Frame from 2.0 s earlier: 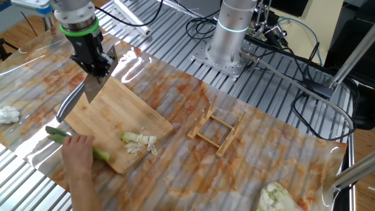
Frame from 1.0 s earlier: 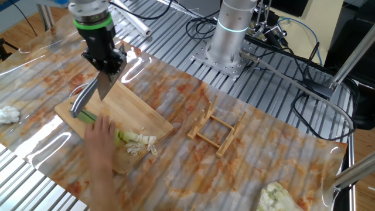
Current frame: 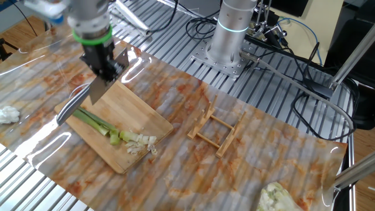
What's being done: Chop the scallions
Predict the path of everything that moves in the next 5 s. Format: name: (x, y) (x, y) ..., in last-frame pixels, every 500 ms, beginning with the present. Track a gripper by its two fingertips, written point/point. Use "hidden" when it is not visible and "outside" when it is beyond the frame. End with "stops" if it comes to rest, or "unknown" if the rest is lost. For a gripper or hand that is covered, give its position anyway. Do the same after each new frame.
steel cleaver: (97, 87) (89, 102) (88, 112) (89, 118) (90, 121) (89, 128) (88, 128) (86, 125) (84, 120) (83, 118) (85, 126)
long dark green scallion leaf: (87, 114) (87, 114) (87, 114) (87, 114) (87, 114) (91, 115) (120, 105) stops
gripper: (109, 85)/(108, 85) (103, 99)/(103, 98) (102, 109)/(101, 109) (102, 116)/(102, 116) (103, 120)/(103, 120) (102, 127)/(102, 127) (103, 129)/(103, 129) (100, 121)/(100, 121) (98, 114)/(98, 114) (96, 117)/(96, 117) (99, 124)/(98, 124)

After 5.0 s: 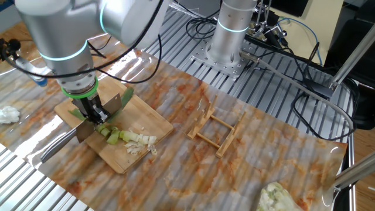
steel cleaver: (85, 126) (84, 125) (83, 121) (82, 117) (81, 113) (80, 113) (81, 115) (82, 120) (82, 119) (81, 114) (80, 110)
gripper: (99, 125)/(99, 125) (98, 123)/(98, 123) (97, 113)/(97, 113) (95, 113)/(95, 113) (93, 111)/(93, 111) (93, 111)/(93, 111) (93, 115)/(93, 115) (96, 121)/(96, 121) (94, 121)/(94, 121) (93, 111)/(93, 111) (92, 106)/(92, 106)

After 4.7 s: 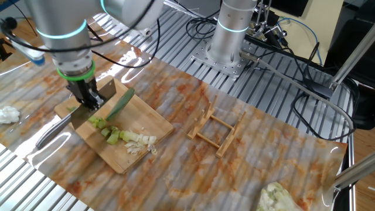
steel cleaver: (80, 113) (79, 109) (79, 115) (79, 119) (77, 115) (75, 110) (75, 108) (74, 110) (72, 113) (71, 110) (70, 106)
gripper: (92, 109)/(91, 109) (91, 107)/(91, 107) (93, 118)/(92, 118) (91, 118)/(91, 118) (88, 110)/(88, 110) (87, 106)/(87, 106) (86, 106)/(86, 105) (87, 115)/(87, 115) (84, 115)/(84, 115) (85, 108)/(84, 108) (83, 103)/(83, 103)

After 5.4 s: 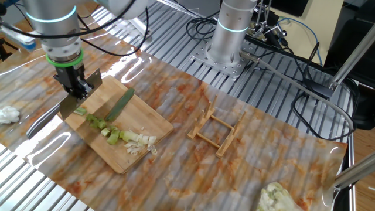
steel cleaver: (69, 103) (70, 105) (70, 106) (70, 107) (70, 108) (70, 110) (71, 111) stops
green scallion stalk: (95, 123) (95, 123) (96, 124) (98, 126) (100, 128) (102, 130) (104, 132) (106, 134) (108, 136) (110, 138) (111, 139)
pale chopped scallion pieces: (139, 142) (139, 142) (140, 142) (141, 142) (142, 142) (143, 142) (144, 142) (145, 142) stops
gripper: (80, 102)/(80, 102) (81, 105)/(80, 105) (81, 111)/(81, 111) (81, 114)/(81, 114) (84, 122)/(84, 122) (90, 136)/(90, 136) (96, 147)/(96, 147) (100, 153)/(99, 153) (99, 153)/(99, 152) (90, 126)/(89, 126) (80, 104)/(80, 103)

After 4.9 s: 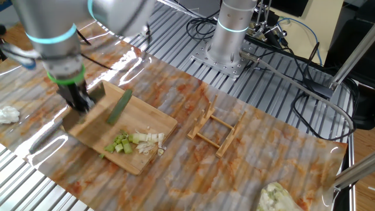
steel cleaver: (71, 115) (68, 104) (68, 104) (69, 104) (69, 104) (69, 104) (69, 103) (69, 103) (69, 105) (65, 108) (66, 110)
gripper: (82, 111)/(82, 111) (80, 103)/(79, 103) (80, 103)/(80, 103) (80, 104)/(80, 104) (81, 104)/(81, 104) (81, 104)/(81, 104) (81, 104)/(81, 104) (81, 104)/(80, 104) (80, 105)/(80, 105) (77, 107)/(77, 107) (78, 108)/(78, 108)

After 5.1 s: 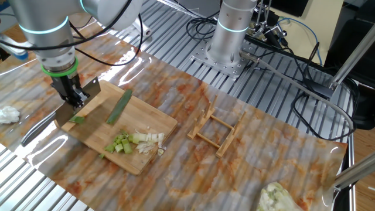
steel cleaver: (66, 110) (66, 109) (65, 108) (66, 111) (69, 117) (72, 124) (75, 131) (79, 138) (82, 145) (85, 151) (88, 158)
green scallion stalk: (111, 139) (111, 139) (111, 139) (112, 139) (115, 140) (117, 141) (120, 142) (122, 143) (125, 144) (127, 145) (129, 147)
pale chopped scallion pieces: (148, 141) (148, 141) (148, 141) (148, 141) (150, 140) (152, 140) (154, 139) (156, 138) (158, 138) (160, 137) (162, 137)
gripper: (78, 110)/(78, 109) (80, 116)/(80, 116) (78, 109)/(78, 109) (76, 106)/(75, 106) (74, 109)/(74, 109) (76, 115)/(75, 115) (77, 119)/(77, 119) (83, 129)/(82, 128) (92, 142)/(91, 142) (98, 151)/(98, 151) (100, 153)/(100, 153)

